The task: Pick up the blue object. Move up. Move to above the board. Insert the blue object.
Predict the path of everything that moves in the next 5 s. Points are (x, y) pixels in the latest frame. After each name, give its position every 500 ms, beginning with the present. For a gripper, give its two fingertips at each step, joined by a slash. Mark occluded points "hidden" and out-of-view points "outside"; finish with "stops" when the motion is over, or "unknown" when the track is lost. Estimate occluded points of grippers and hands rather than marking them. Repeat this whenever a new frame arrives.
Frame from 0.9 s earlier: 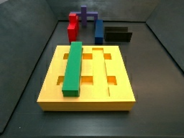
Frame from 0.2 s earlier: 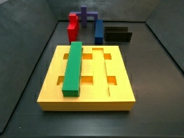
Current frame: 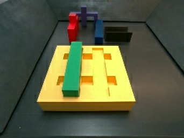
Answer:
blue rectangular bar: (99, 31) (99, 31) (99, 31) (99, 31) (99, 31) (98, 31) (96, 31) (94, 31) (94, 31) stops
robot gripper: outside outside (93, 19)/(111, 19) (91, 23)/(109, 23) (89, 26)/(106, 27) (88, 28)/(104, 28) (89, 28)/(102, 28) (89, 28)/(99, 28) (90, 28)/(98, 28) stops

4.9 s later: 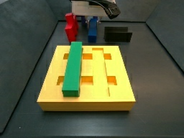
blue rectangular bar: (93, 30) (95, 27) (94, 7) hidden hidden hidden hidden hidden (112, 15) (108, 38) (105, 61)
robot gripper: (89, 28)/(97, 28) (91, 24)/(99, 24) (90, 6)/(99, 6) outside outside outside outside outside (100, 16)/(120, 16) (98, 38)/(116, 37) (95, 59)/(111, 58)

